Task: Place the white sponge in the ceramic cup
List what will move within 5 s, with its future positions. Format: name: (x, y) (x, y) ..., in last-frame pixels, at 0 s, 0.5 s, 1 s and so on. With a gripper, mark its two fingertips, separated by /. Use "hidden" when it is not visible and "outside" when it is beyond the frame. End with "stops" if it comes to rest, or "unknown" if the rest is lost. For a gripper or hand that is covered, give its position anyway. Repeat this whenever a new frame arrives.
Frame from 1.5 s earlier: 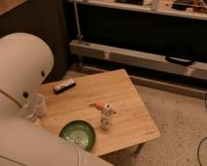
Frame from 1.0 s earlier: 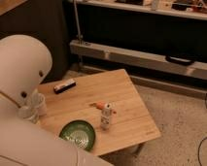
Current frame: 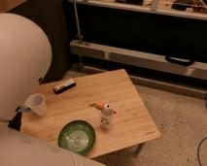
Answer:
robot's right gripper: (16, 107)/(18, 107) (29, 87)/(31, 87) (35, 85)/(36, 85) (29, 88)/(31, 88) (29, 88)/(31, 88) (28, 88)/(30, 88) (37, 91)/(38, 91) (38, 93)/(39, 93) (38, 92)/(39, 92) (37, 93)/(39, 93) (36, 92)/(37, 92)

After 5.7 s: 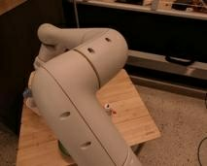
blue and white sponge: (29, 93) (29, 90) (29, 88) (27, 87) (31, 89) (35, 91) (38, 93) (38, 93) (37, 94) (39, 96) (38, 99)
robot's right gripper: (36, 89)/(38, 88) (38, 88)/(39, 88) (36, 83)/(36, 83) (34, 82)/(34, 82) (38, 81)/(37, 80) (41, 85)/(40, 84) (40, 90)/(39, 89) (40, 92)/(36, 88) (45, 96)/(32, 83) (45, 96)/(31, 83) (44, 97)/(29, 83)

